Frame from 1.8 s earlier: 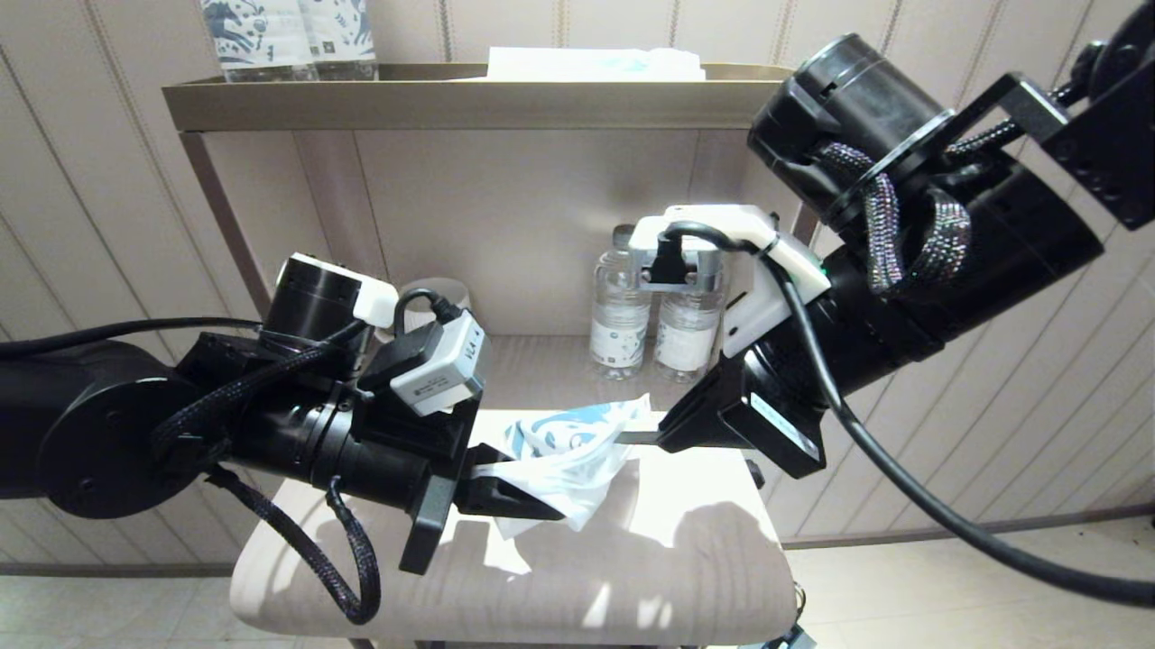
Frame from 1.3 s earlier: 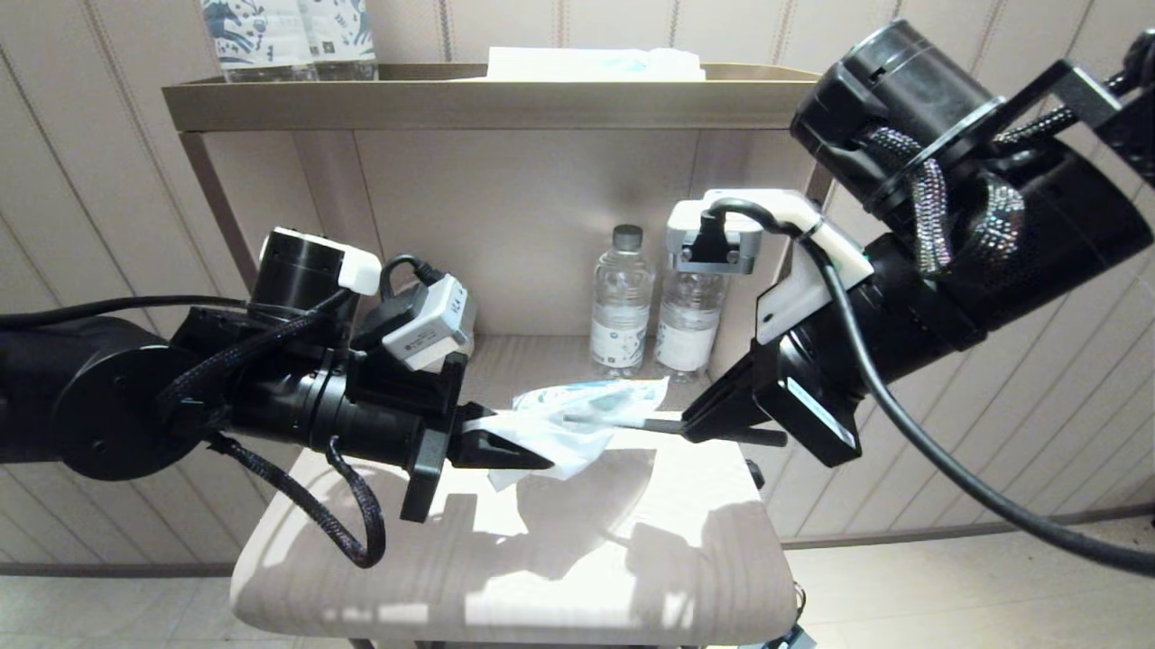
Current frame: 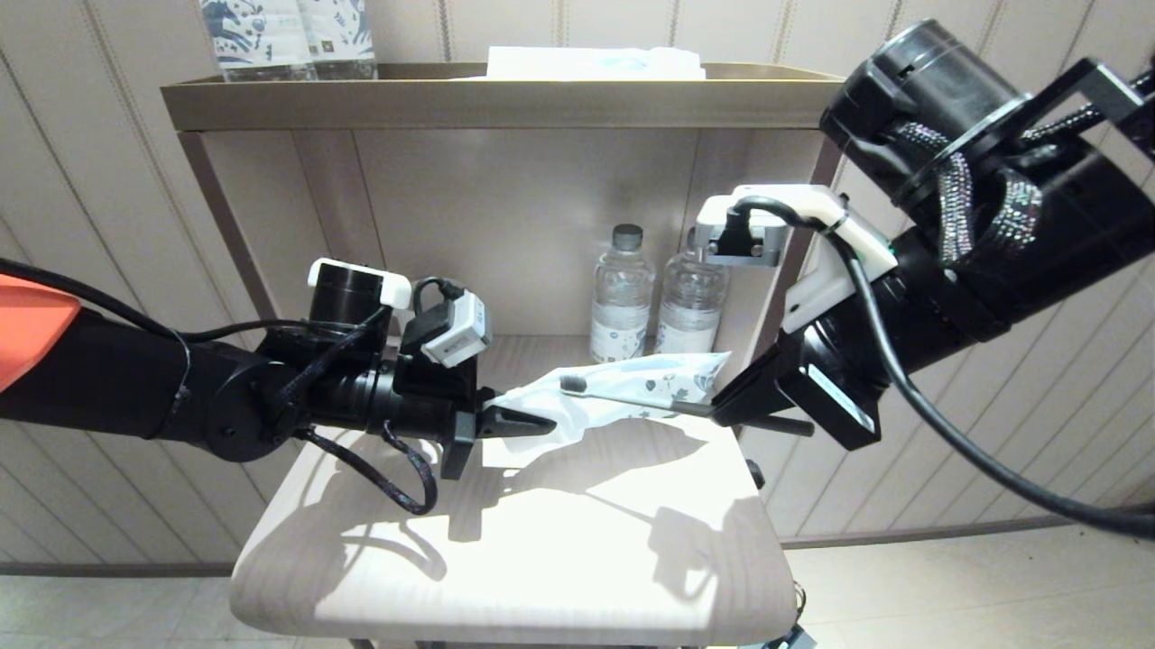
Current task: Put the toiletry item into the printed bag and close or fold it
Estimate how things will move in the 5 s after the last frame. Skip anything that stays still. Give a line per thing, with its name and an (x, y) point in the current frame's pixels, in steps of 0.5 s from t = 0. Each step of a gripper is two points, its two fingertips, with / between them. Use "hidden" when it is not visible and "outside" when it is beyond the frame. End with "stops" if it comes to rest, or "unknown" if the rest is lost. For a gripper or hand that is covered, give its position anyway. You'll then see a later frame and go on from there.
white bag with blue leaf print: (605, 400) (608, 397) (608, 400) (608, 407) (607, 417) (602, 419) (600, 419) (599, 420) (610, 429) (617, 402) (615, 365)
grey toothbrush: (688, 406) (698, 385) (721, 398) (718, 405) (710, 416) (682, 414) (684, 408) (696, 401) (718, 417) (713, 370) (708, 328)
robot's left gripper: (551, 416)/(552, 418) (552, 416)/(552, 418) (551, 417)/(551, 419) (549, 418)/(550, 421) (547, 420)/(547, 422) (546, 424)/(546, 426) (547, 430)/(547, 433) (548, 436)/(548, 438) (553, 438)/(554, 441) (556, 420)/(556, 422) (555, 393)/(555, 394)
robot's right gripper: (713, 416)/(715, 411) (726, 394)/(728, 388) (751, 409)/(752, 403) (744, 417)/(746, 411) (742, 427)/(743, 421) (704, 421)/(706, 415) (694, 421)/(696, 413) (676, 444)/(696, 385) (657, 406)/(694, 333) (706, 363)/(756, 306) (872, 347)/(880, 306)

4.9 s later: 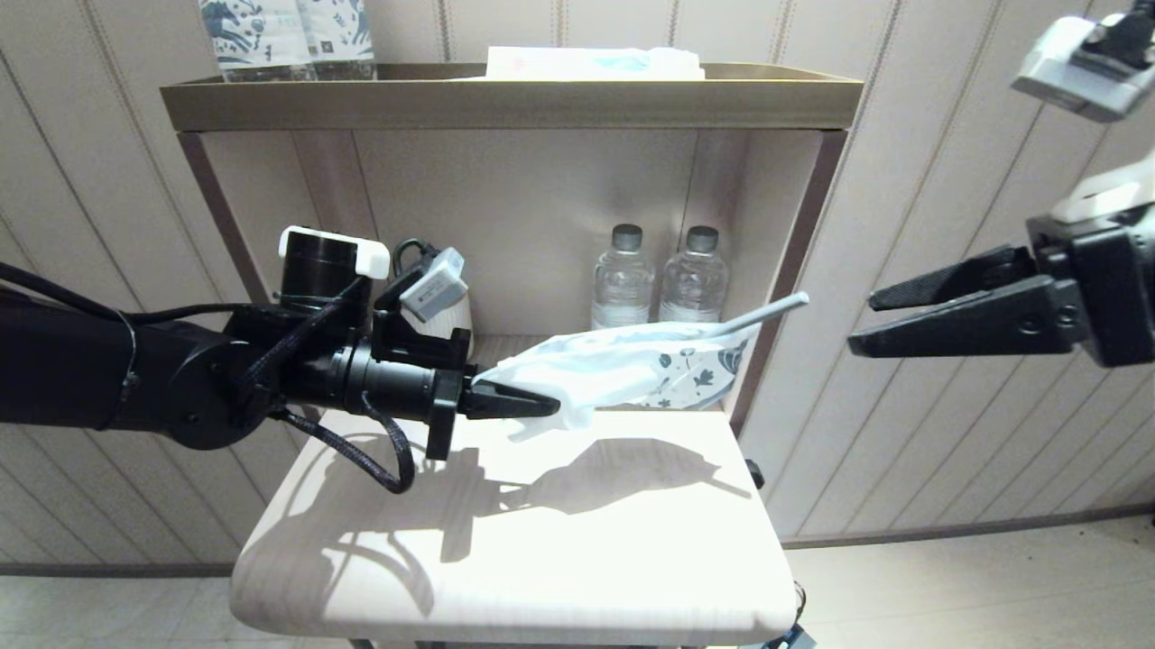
white bag with blue leaf print: (617, 370) (602, 334) (599, 329) (600, 332) (601, 336) (602, 342) (604, 349) (608, 353) (610, 355) (615, 362) (619, 373)
grey toothbrush: (711, 335) (691, 278) (685, 271) (685, 276) (686, 281) (691, 286) (699, 290) (710, 292) (725, 296) (736, 304) (719, 313)
robot's left gripper: (555, 396)/(555, 398) (542, 361)/(542, 362) (537, 354)/(537, 355) (538, 360)/(538, 362) (538, 365)/(538, 366) (540, 367)/(540, 368) (546, 382)/(546, 383) (545, 383)/(545, 385) (545, 383)/(545, 385) (548, 385)/(548, 387) (555, 405)/(555, 406)
robot's right gripper: (851, 344)/(869, 302) (857, 384)/(856, 326) (770, 394)/(770, 335) (717, 357)/(724, 314) (695, 357)/(702, 316) (695, 368)/(700, 324) (706, 376)/(709, 329) (716, 373)/(715, 333) (715, 352)/(715, 350) (727, 350)/(727, 348) (736, 348)/(737, 346)

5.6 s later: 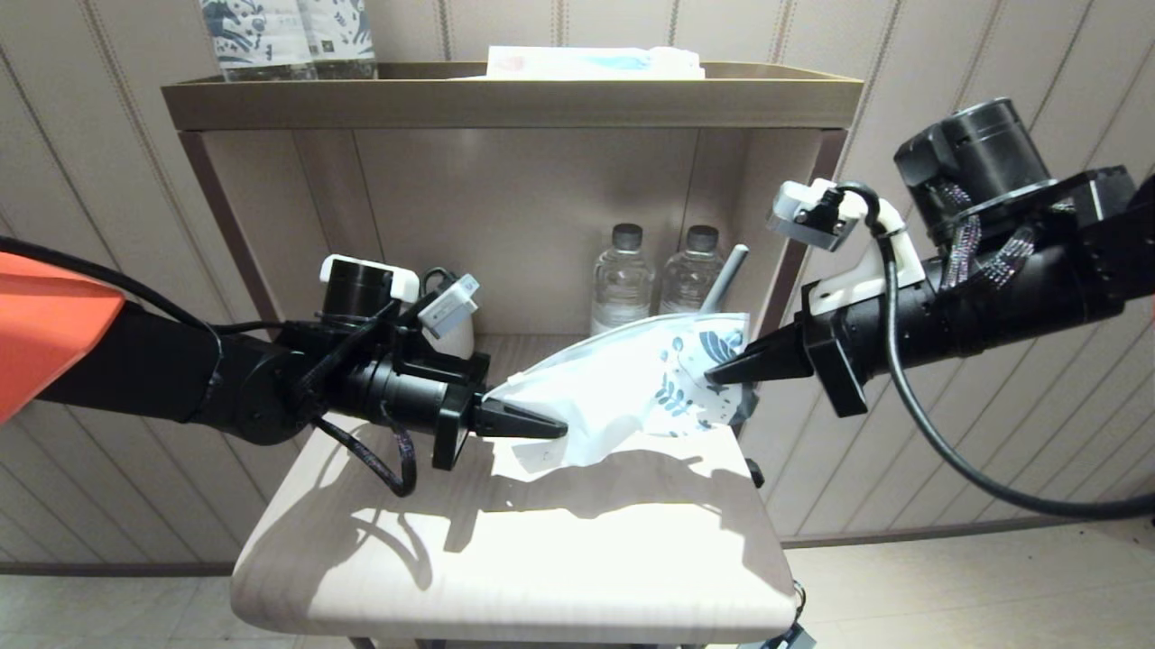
white bag with blue leaf print: (624, 388) (624, 381) (645, 366) (651, 361) (654, 357) (657, 354) (652, 363) (651, 361) (652, 348) (640, 338) (626, 324)
grey toothbrush: (697, 324) (693, 311) (687, 310) (686, 310) (687, 309) (687, 309) (679, 318) (666, 317) (649, 305) (644, 295) (646, 285)
robot's left gripper: (564, 420)/(564, 421) (563, 416)/(563, 417) (563, 415)/(563, 417) (563, 416)/(563, 417) (563, 412)/(563, 413) (561, 407)/(560, 409) (561, 409)/(561, 411) (561, 410)/(561, 411) (560, 408)/(560, 409) (555, 393)/(554, 395) (540, 373)/(540, 375)
robot's right gripper: (709, 375)/(710, 373) (705, 364)/(705, 362) (730, 333)/(731, 330) (759, 305)/(759, 303) (770, 301)/(770, 299) (781, 305)/(782, 303) (765, 324)/(765, 321) (743, 320)/(743, 317) (737, 279)/(737, 276) (735, 283)/(736, 281) (739, 301)/(740, 299)

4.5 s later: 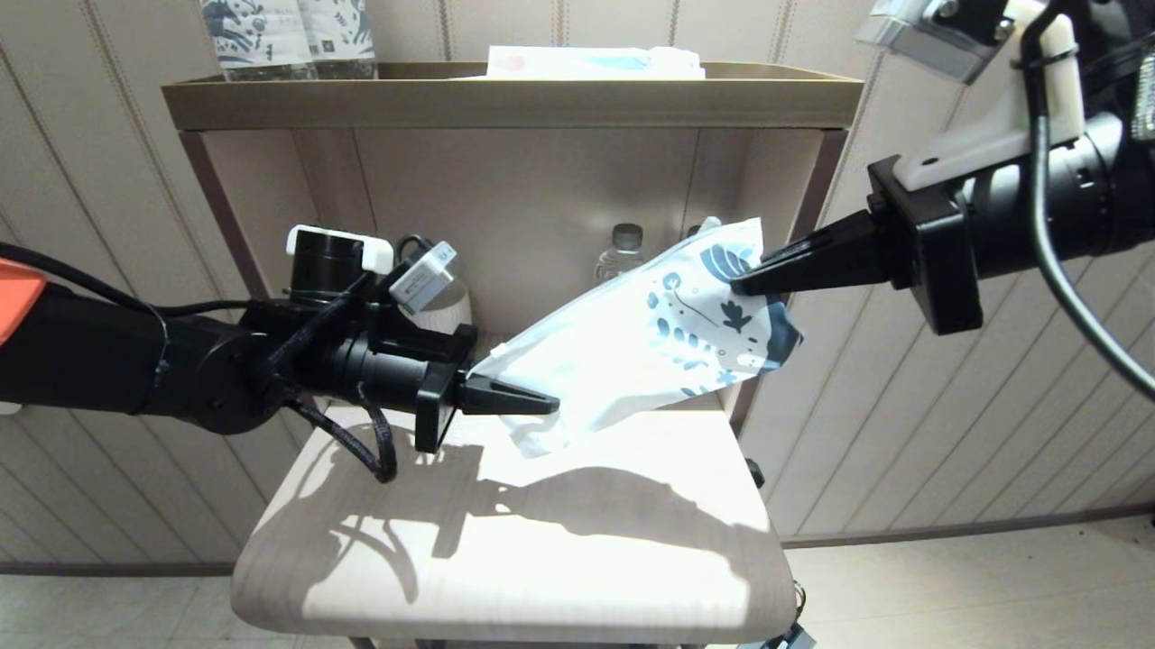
white bag with blue leaf print: (641, 339) (626, 324) (624, 318) (623, 313) (621, 299) (619, 284) (618, 274) (621, 286) (621, 294) (613, 293) (605, 299)
grey toothbrush: (644, 296) (646, 286) (641, 278) (637, 270) (634, 245) (632, 219) (630, 198) (632, 213) (631, 227) (622, 230) (615, 224)
robot's left gripper: (555, 394)/(555, 396) (540, 374)/(540, 376) (539, 375)/(539, 377) (539, 374)/(538, 376) (536, 375)/(536, 376) (519, 360)/(519, 363) (500, 358)/(499, 361) (514, 372)/(513, 375) (518, 376)/(518, 379) (525, 363)/(525, 365) (521, 364)/(521, 366)
robot's right gripper: (735, 283)/(735, 280) (739, 300)/(740, 298) (740, 290)/(740, 288) (740, 311)/(745, 279) (752, 324)/(760, 265) (831, 322)/(833, 249) (843, 318)/(846, 244) (828, 250)/(828, 186) (756, 235)/(765, 177) (761, 184)/(803, 128) (718, 145)/(793, 98)

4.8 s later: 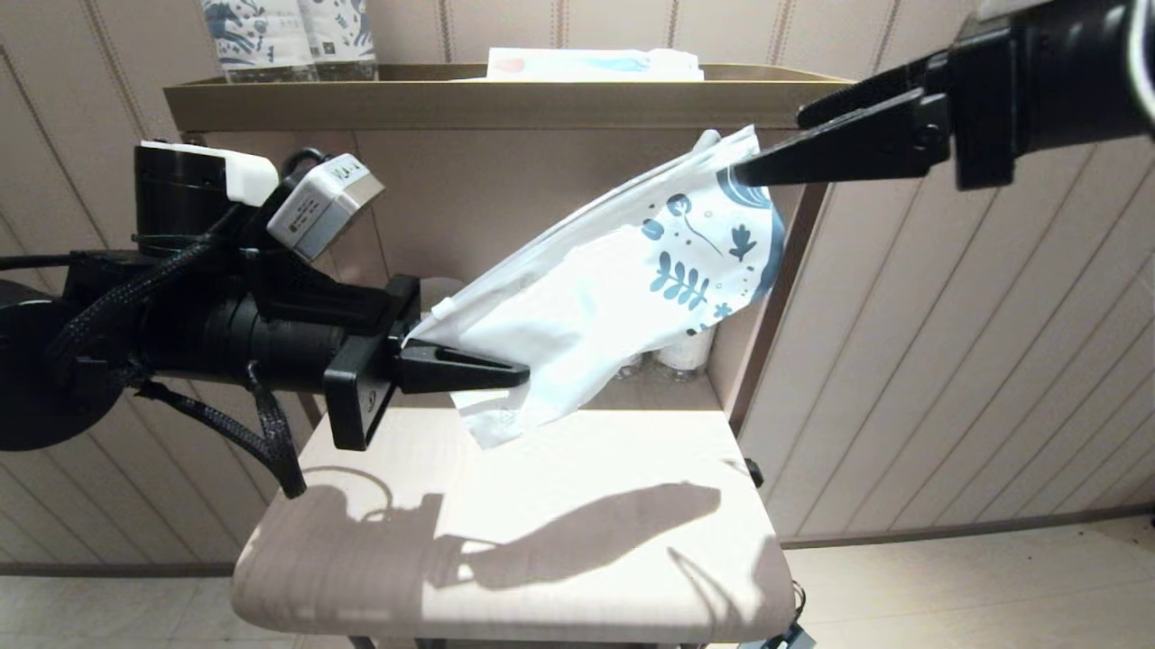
white bag with blue leaf print: (605, 292) (606, 310) (608, 328) (611, 344) (617, 349) (624, 356) (645, 398) (667, 440) (682, 461) (681, 460) (669, 457)
robot's left gripper: (522, 360)/(522, 363) (526, 379)/(526, 382) (529, 396)/(529, 399) (526, 401)/(526, 404) (522, 402)/(521, 405) (536, 437)/(535, 441) (556, 504)/(555, 508) (603, 514)/(602, 517) (621, 504)/(621, 507) (618, 498)/(618, 501) (617, 489)/(617, 492)
robot's right gripper: (736, 168)/(799, 117) (710, 129)/(791, 84) (710, 159)/(796, 103) (743, 190)/(834, 121) (790, 187)/(883, 119) (825, 154)/(906, 85) (802, 249)/(838, 153) (730, 405)/(709, 266) (622, 461)/(620, 324) (604, 503)/(605, 369) (571, 510)/(579, 379)

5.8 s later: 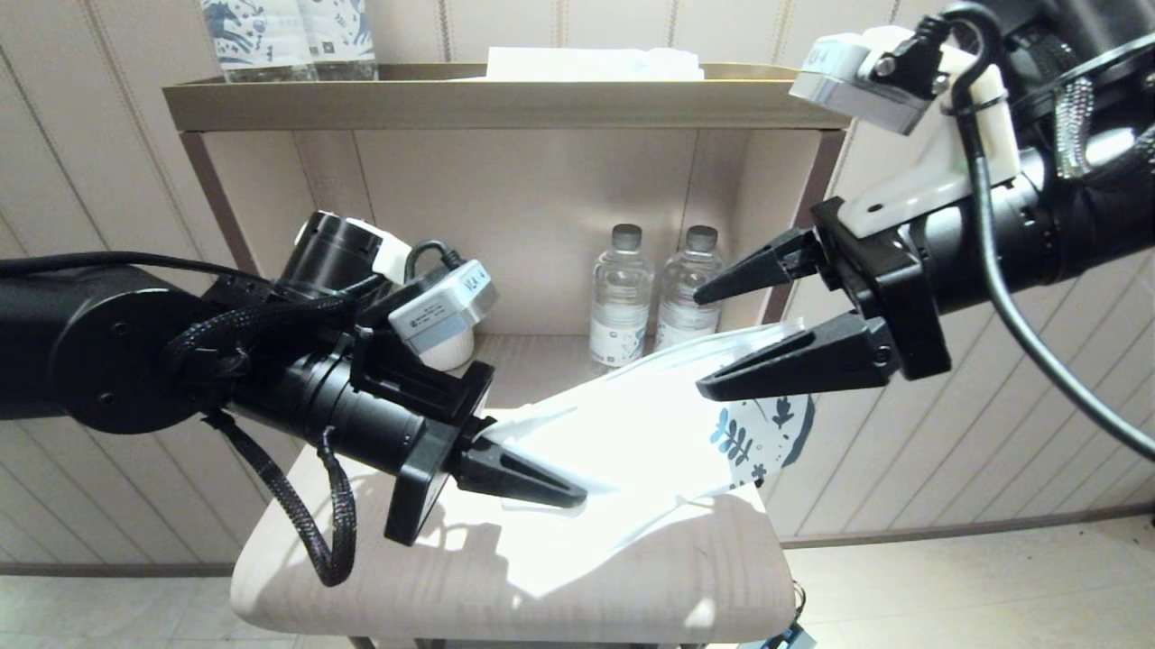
white bag with blue leaf print: (646, 447) (646, 436) (648, 435) (650, 438) (653, 441) (642, 439) (637, 436) (643, 427) (651, 407) (662, 412) (680, 422)
robot's left gripper: (578, 482)/(578, 485) (565, 490)/(564, 494) (565, 485)/(565, 489) (564, 479)/(563, 482) (564, 478)/(563, 482) (566, 473)/(565, 476) (575, 449)/(568, 488) (556, 380)/(546, 463) (530, 354)/(529, 432) (505, 351)/(493, 447) (310, 356)/(309, 491)
robot's right gripper: (700, 387)/(696, 295) (691, 385)/(685, 302) (697, 423)/(679, 329) (698, 431)/(679, 336) (693, 399)/(682, 346) (688, 377)/(687, 374) (689, 375)/(688, 371) (693, 373)/(692, 369) (702, 366)/(701, 362) (708, 362)/(708, 359) (749, 388)/(748, 384)

